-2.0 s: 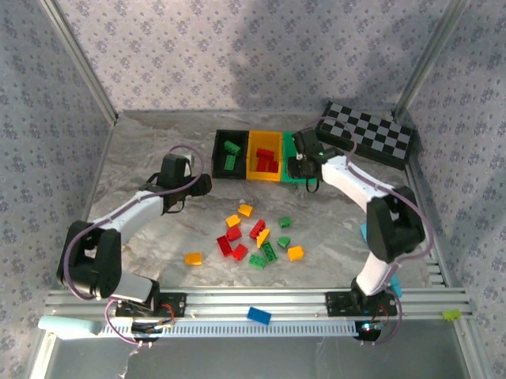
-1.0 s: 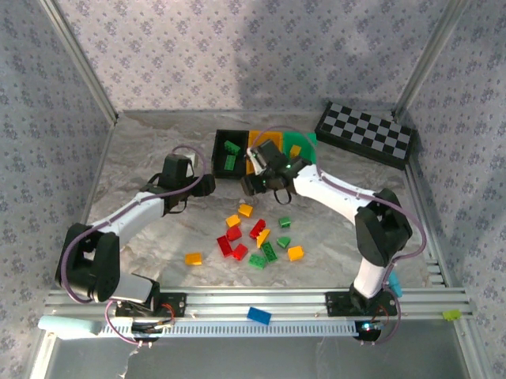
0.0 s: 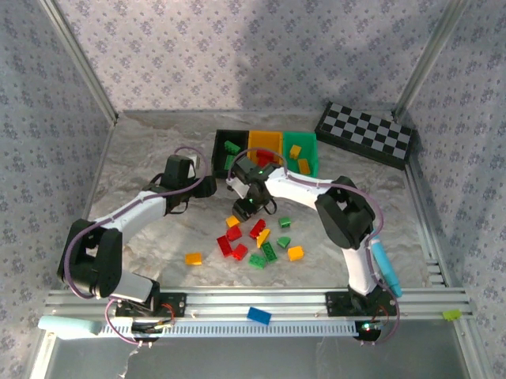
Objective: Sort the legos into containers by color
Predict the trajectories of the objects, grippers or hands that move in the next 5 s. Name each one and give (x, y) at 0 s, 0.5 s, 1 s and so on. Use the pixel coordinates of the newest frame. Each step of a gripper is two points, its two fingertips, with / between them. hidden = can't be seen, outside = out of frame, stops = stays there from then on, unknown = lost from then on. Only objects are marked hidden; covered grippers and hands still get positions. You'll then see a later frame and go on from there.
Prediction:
yellow square brick: (246, 210) hidden (295, 165) hidden (289, 163) (289, 163) (289, 163) (289, 163) hidden hidden hidden
small green brick: (283, 242) (283, 242) (283, 242) (283, 242) (283, 242) hidden hidden hidden hidden hidden (222, 164)
robot's right gripper: (240, 217)/(251, 208) (251, 200)/(258, 196) (291, 159)/(301, 159) (274, 169)/(289, 167) (270, 232)/(284, 225) (280, 247)/(294, 240) (280, 248)/(288, 243) (265, 220)/(273, 216) (234, 164)/(243, 162) (224, 163)/(238, 159) (248, 171)/(263, 167)

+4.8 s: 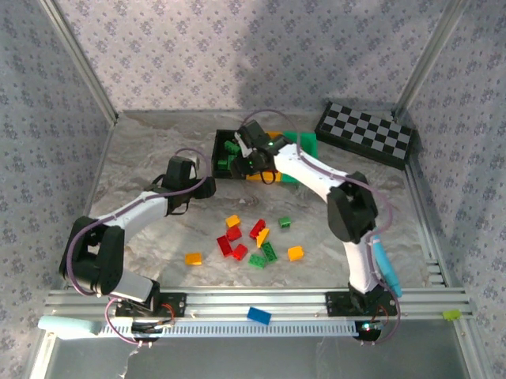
red square brick: (234, 233) (234, 233) (234, 233) hidden hidden hidden hidden hidden hidden hidden (262, 160)
robot's left gripper: (193, 186)/(211, 185) (212, 193)/(229, 194) (222, 221)/(240, 225) (226, 230)/(244, 231) (224, 233)/(242, 234) (227, 234)/(243, 235) (230, 229)/(241, 230) (243, 173)/(256, 173) (251, 139)/(263, 141) (248, 146)/(266, 150) (229, 168)/(248, 170)
robot's right gripper: (237, 172)/(251, 167) (269, 180)/(284, 177) (276, 185)/(290, 181) (277, 185)/(292, 182) (278, 184)/(293, 181) (279, 183)/(294, 180) (281, 184)/(296, 181) (288, 182)/(303, 180) stops

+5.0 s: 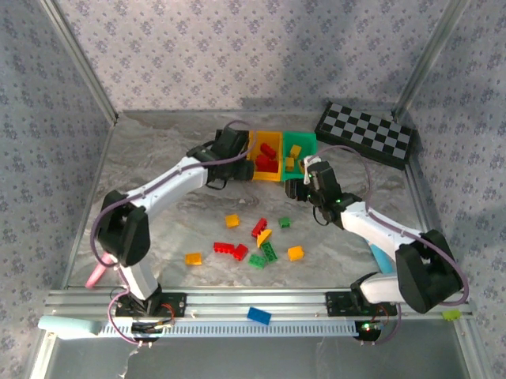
yellow rounded brick: (193, 258) (193, 258) (194, 258) (197, 257) (202, 256) (210, 243) (227, 209) (255, 182) (274, 175) (293, 168) (293, 168)
robot's left gripper: (229, 169)/(248, 171) (190, 227)/(209, 224) (178, 265)/(198, 257) (186, 262)/(206, 257) (194, 256)/(210, 254) (205, 250)/(210, 249) (224, 205)/(230, 204) (275, 147)/(281, 147) (291, 142)/(303, 143) (285, 151)/(301, 152) (256, 153)/(273, 154)
robot's right gripper: (289, 183)/(305, 181) (289, 183)/(304, 182) (289, 183)/(304, 182) (289, 183)/(305, 181) (289, 183)/(305, 181) (290, 182)/(305, 181) (296, 181)/(312, 181) (313, 182)/(327, 186) (309, 182)/(323, 186) (298, 188)/(313, 190) (288, 223)/(305, 221)

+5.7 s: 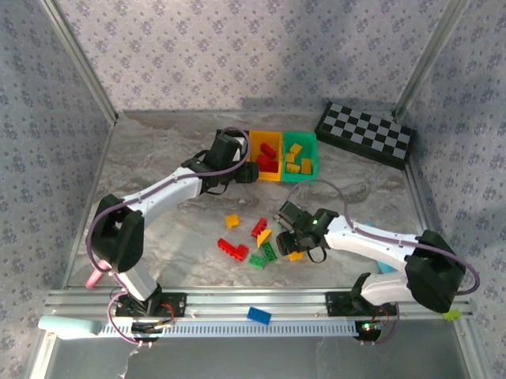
yellow square brick: (296, 253) hidden hidden (294, 148) hidden hidden (294, 148) stops
red oblong brick: (259, 227) (259, 227) (259, 227) (259, 227) (259, 227) (259, 227) (259, 227) (260, 226) hidden hidden (268, 149)
robot's left gripper: (237, 170)/(254, 171) (235, 172)/(252, 172) (222, 177)/(239, 176) (213, 185)/(230, 183) (216, 203)/(234, 203) (230, 215)/(246, 218) (255, 218)/(267, 223) (259, 223)/(263, 224) (259, 194)/(264, 195) (269, 130)/(273, 130) (264, 137)/(275, 138)
robot's right gripper: (285, 246)/(302, 241) (292, 255)/(303, 252) (297, 213)/(306, 212) (295, 154)/(303, 154) (292, 143)/(305, 143) (286, 162)/(300, 161) (290, 172)/(303, 171) (291, 171)/(305, 170) (296, 173)/(310, 172) (303, 175)/(317, 174) (305, 178)/(319, 177)

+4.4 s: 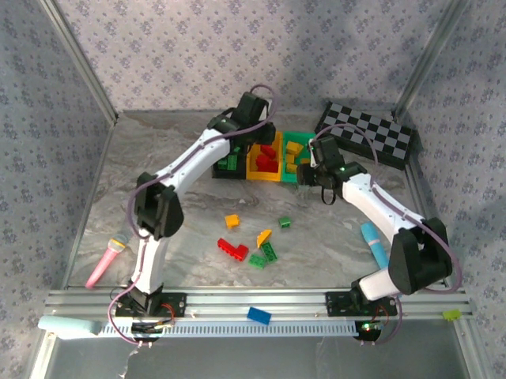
robot's left gripper: (266, 134)/(270, 135) (265, 138)/(274, 139) (254, 145)/(266, 146) (229, 166)/(242, 167) (220, 174)/(234, 174) (217, 177)/(231, 177) (213, 177)/(227, 177) (214, 186)/(227, 185) (218, 207)/(235, 208) (219, 220)/(238, 222) (226, 220)/(242, 222)
robot's right gripper: (302, 174)/(316, 173) (305, 178)/(319, 177) (281, 204)/(295, 201) (261, 241)/(274, 237) (249, 238)/(266, 234) (241, 231)/(258, 226) (244, 231)/(252, 228) (278, 180)/(287, 179) (296, 159)/(309, 160) stops

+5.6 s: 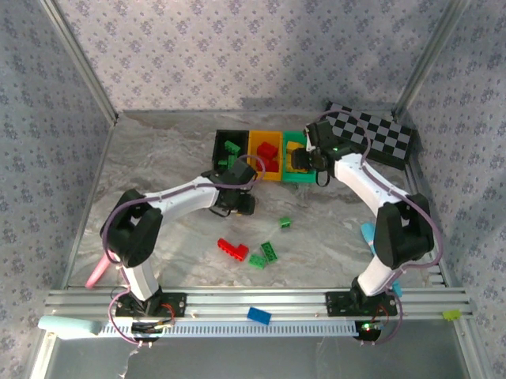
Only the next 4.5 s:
yellow square brick: (243, 208) hidden hidden hidden (298, 162) (298, 162) (298, 162) hidden hidden hidden
small green brick: (285, 222) (285, 222) (285, 222) (285, 222) (285, 222) hidden hidden hidden hidden (236, 165)
robot's left gripper: (237, 207)/(248, 209) (275, 163)/(286, 164) (296, 146)/(307, 148) (292, 146)/(308, 148) (269, 147)/(287, 150) (234, 166)/(252, 166) (217, 175)/(235, 174) (195, 192)/(213, 189) (189, 201)/(207, 195) (185, 203)/(203, 196)
robot's right gripper: (297, 160)/(312, 160) (309, 170)/(324, 172) (315, 178)/(330, 180) (310, 185)/(325, 186) (288, 212)/(303, 210) (279, 225)/(293, 221) (279, 223)/(287, 220) (258, 189)/(265, 187) (225, 149)/(238, 145) (237, 171)/(250, 166)

